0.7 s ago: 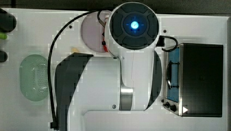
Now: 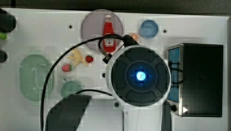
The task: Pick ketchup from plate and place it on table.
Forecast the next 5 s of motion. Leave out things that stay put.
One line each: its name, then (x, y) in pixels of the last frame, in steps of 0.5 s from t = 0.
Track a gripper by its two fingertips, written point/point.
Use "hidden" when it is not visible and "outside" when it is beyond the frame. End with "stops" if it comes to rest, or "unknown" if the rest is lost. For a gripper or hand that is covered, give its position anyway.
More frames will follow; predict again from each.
gripper: (132, 83)/(113, 65) (130, 72)/(113, 56) (123, 61)/(107, 50) (123, 49)/(106, 43) (122, 45)/(106, 42) (119, 42)/(104, 40) (117, 39)/(103, 37) (115, 36)/(106, 35) (115, 36)/(105, 35) (124, 39)/(110, 37) (136, 53)/(121, 48)

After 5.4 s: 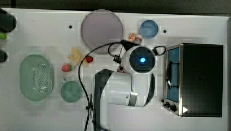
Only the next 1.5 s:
red ketchup bottle: (130, 58) hidden (125, 70) hidden
gripper: (134, 67)/(122, 62) (127, 86)/(118, 82) (130, 79)/(117, 75) (132, 60)/(115, 54)

